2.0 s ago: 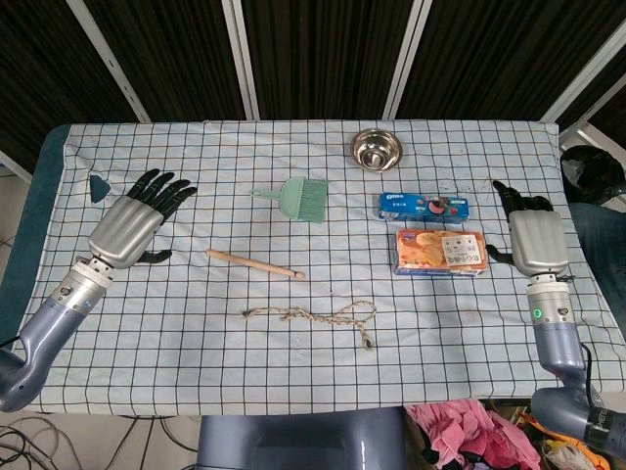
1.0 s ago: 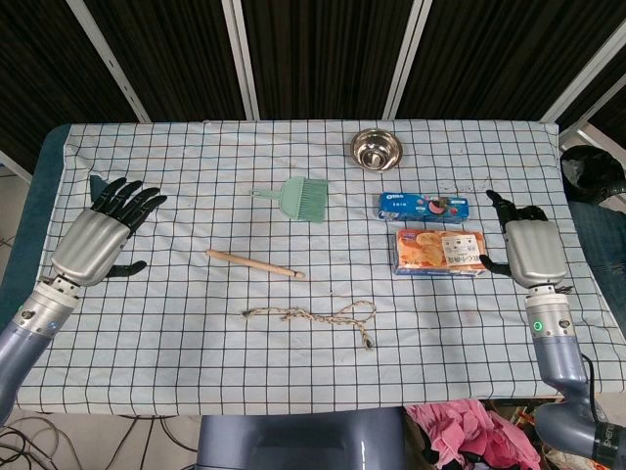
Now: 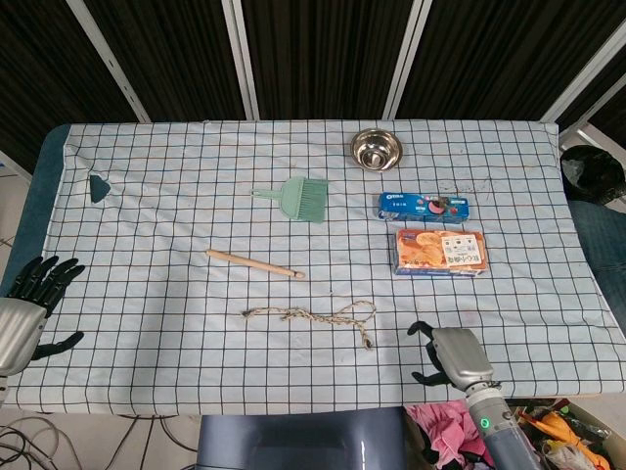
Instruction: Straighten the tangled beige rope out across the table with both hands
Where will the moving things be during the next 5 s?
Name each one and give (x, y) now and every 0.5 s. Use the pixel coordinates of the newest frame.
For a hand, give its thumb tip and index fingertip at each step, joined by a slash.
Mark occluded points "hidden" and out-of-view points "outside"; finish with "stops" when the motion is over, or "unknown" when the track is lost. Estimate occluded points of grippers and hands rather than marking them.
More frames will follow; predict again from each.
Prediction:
left robot hand: (83, 334)/(84, 267) (82, 336)/(83, 269) (79, 335)/(79, 267) (75, 333)/(72, 265) (73, 333)/(70, 265) (71, 333)/(66, 265) (70, 332)/(64, 264) (67, 331)/(59, 263) (68, 330)/(61, 263) (73, 332)/(71, 266) (116, 311)/(128, 254)
right robot hand: (412, 374)/(408, 333) (375, 366)/(375, 331) (357, 353)/(358, 321) (360, 342)/(363, 309) (373, 340)/(376, 310) (370, 341)/(374, 326) (366, 338)/(370, 329) (365, 335)/(367, 328) (365, 333)/(367, 327) (365, 333)/(367, 326) (368, 329)/(370, 323)

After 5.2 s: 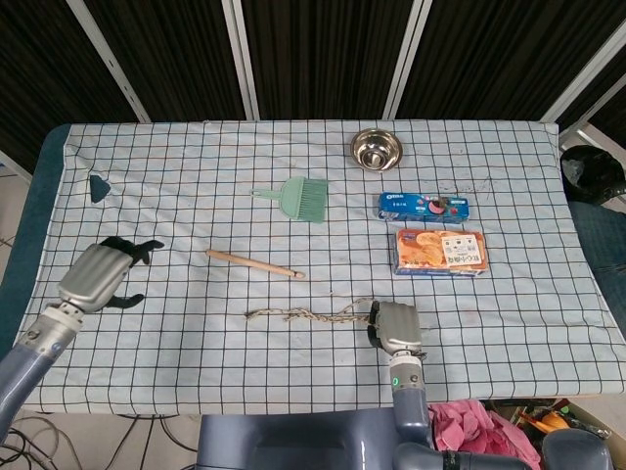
left robot hand: (143, 297)/(163, 245) (220, 303)/(245, 262) (260, 316)/(285, 281) (261, 321)/(282, 293) (258, 322)/(273, 299) (254, 323)/(265, 306) (261, 318)/(267, 308) (261, 316)/(266, 309) (260, 315)/(264, 309) stops

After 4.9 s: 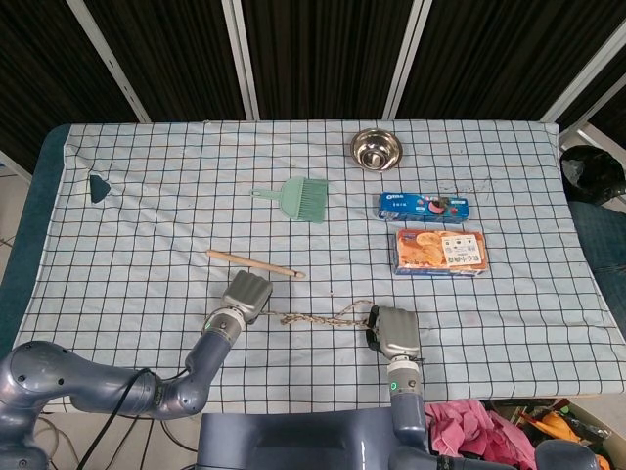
beige rope: (323, 319) (323, 318) (325, 314) (329, 300) (338, 288) (341, 300) stops
left robot hand: (257, 314)/(260, 308) (256, 312)/(259, 306) (255, 307)/(259, 301) (230, 287)/(233, 280) (186, 277)/(189, 271) (164, 282)/(166, 275) (165, 286)/(166, 279) (169, 288)/(171, 282) (168, 290)/(169, 283) (165, 292)/(168, 279) (159, 289)/(169, 252)
right robot hand: (369, 331)/(371, 325) (371, 330)/(373, 324) (374, 326)/(376, 320) (412, 311)/(414, 305) (475, 301)/(478, 296) (512, 307)/(515, 303) (515, 309)/(518, 304) (510, 311)/(513, 306) (507, 313)/(510, 308) (506, 318)/(511, 305) (508, 319)/(521, 275)

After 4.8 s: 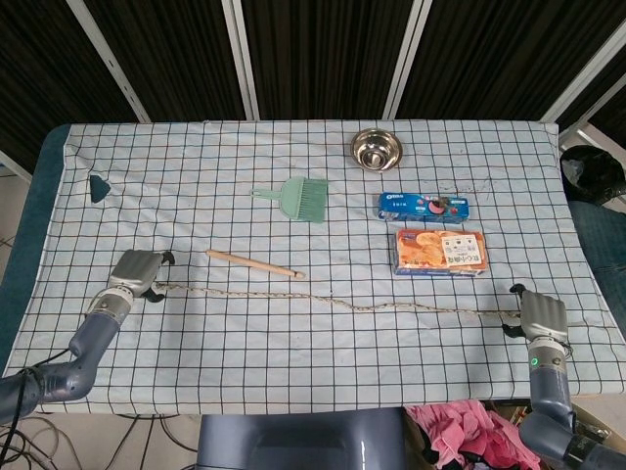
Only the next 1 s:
left robot hand: (163, 297)/(172, 264) (154, 277)/(163, 233) (105, 310)/(109, 251)
right robot hand: (503, 326)/(511, 291) (516, 308)/(537, 252) (520, 326)/(536, 259)

